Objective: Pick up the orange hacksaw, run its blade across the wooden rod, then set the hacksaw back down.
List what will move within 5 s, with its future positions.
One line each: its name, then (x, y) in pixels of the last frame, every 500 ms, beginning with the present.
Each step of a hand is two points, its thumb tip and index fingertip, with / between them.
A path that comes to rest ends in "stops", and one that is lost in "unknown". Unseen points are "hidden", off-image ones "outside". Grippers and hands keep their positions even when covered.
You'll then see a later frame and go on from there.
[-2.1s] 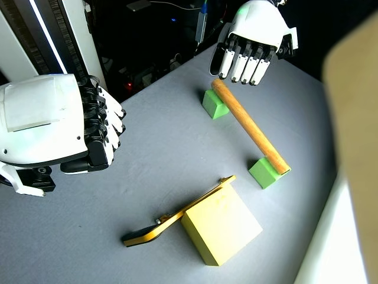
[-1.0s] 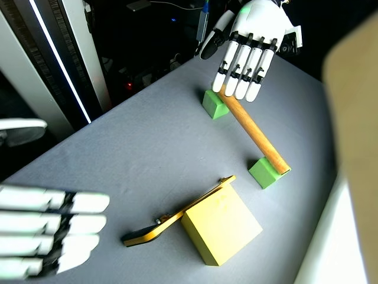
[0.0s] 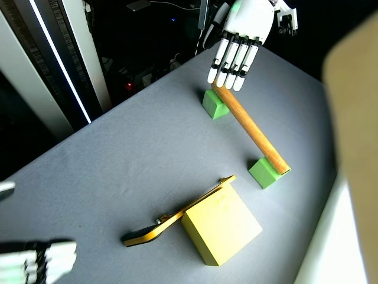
left white robot hand: (14, 186)/(75, 246) (24, 214)/(81, 278) (49, 221)/(99, 282) (77, 212)/(127, 272) (85, 205)/(139, 261) (78, 216)/(135, 267) (93, 219)/(147, 267) (115, 218)/(166, 264) (128, 211)/(179, 254) (135, 207)/(186, 246) (142, 208)/(193, 247)
right white robot hand: (205, 47)/(210, 82) (203, 46)/(214, 81) (201, 43)/(214, 78) (199, 40)/(206, 75) (204, 51)/(213, 87) (205, 51)/(215, 87) (204, 51)/(213, 87) stops

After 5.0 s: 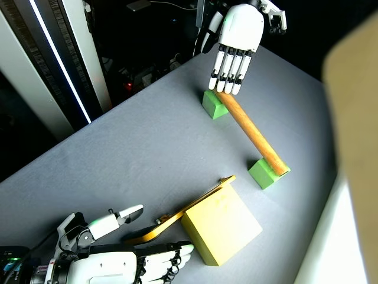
orange hacksaw with black handle: (176, 214) (176, 214) (165, 203) (159, 185) (161, 171) (173, 159) (196, 142) (214, 134) (223, 133) (230, 131) (232, 124)
left white robot hand: (142, 208)/(193, 247) (145, 209)/(194, 243) (144, 215)/(172, 223) (146, 201)/(160, 196) (148, 179)/(161, 176) (152, 166)/(165, 165) (176, 149)/(189, 147) (193, 141)/(207, 139) (202, 139)/(216, 138) (211, 138)/(223, 136) (213, 131)/(226, 129)

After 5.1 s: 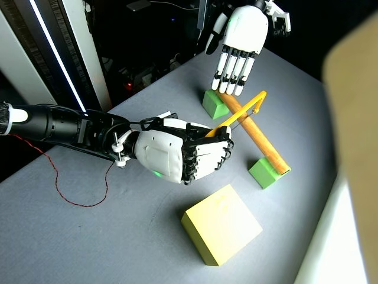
orange hacksaw with black handle: (232, 123) (238, 115) (243, 111) (242, 112) (225, 124) (210, 131) (190, 138) (166, 150) (158, 140) (147, 144) (149, 157)
left white robot hand: (214, 130)/(226, 128) (220, 123)/(233, 121) (224, 118)/(237, 116) (223, 119)/(236, 118) (203, 133)/(215, 132) (185, 136)/(198, 136) (164, 137)/(177, 138) (141, 149)/(152, 152) (134, 140)/(145, 141) (122, 141)/(135, 147) (125, 133)/(147, 164)

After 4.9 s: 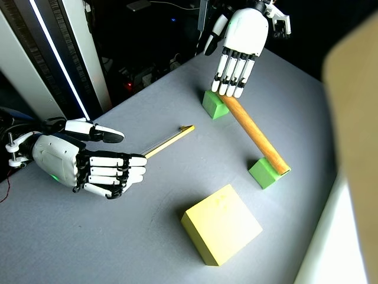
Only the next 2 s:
orange hacksaw with black handle: (148, 154) (153, 167) stops
left white robot hand: (123, 137)/(146, 161) (129, 118)/(152, 176) (131, 94)/(181, 132) (123, 93)/(173, 106) (125, 95)/(158, 101)

